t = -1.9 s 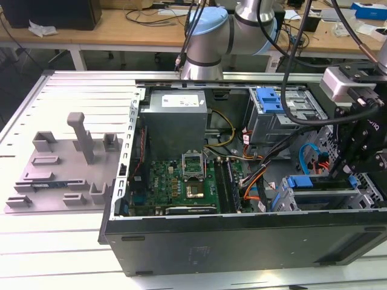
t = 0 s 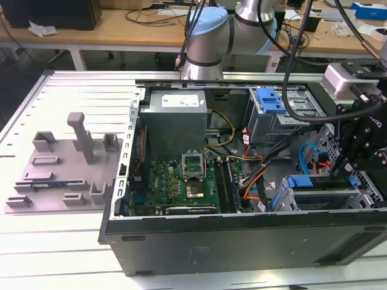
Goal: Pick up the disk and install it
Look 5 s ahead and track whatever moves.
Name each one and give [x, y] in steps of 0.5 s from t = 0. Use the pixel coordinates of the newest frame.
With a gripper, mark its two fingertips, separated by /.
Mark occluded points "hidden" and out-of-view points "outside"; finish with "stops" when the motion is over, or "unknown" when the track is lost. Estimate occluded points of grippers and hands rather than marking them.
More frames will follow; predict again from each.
black robot gripper: [330, 174]/[335, 180] [330, 174]/[335, 180] [330, 173]/[335, 179] [330, 174]/[335, 180] [329, 175]/[334, 181] [329, 175]/[334, 181] [329, 174]/[334, 181] [329, 172]/[335, 181] [329, 171]/[335, 181] [332, 166]/[339, 178] [338, 158]/[346, 171]

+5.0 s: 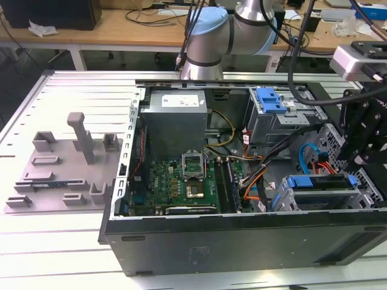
black robot gripper: [338, 158]/[346, 171] [338, 158]/[346, 171] [336, 156]/[344, 169] [331, 151]/[339, 163] [327, 146]/[334, 157] [323, 147]/[330, 158] [319, 148]/[326, 159] [316, 150]/[322, 160] [315, 151]/[321, 161] [316, 152]/[321, 162] [317, 155]/[320, 161]

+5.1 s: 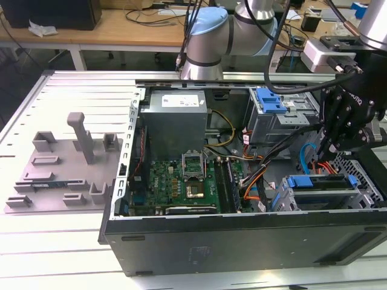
black robot gripper: [317, 155]/[320, 161] [319, 159]/[321, 164] [320, 162]/[323, 167] [322, 165]/[324, 171] [323, 169]/[325, 174] [322, 170]/[325, 175] stops

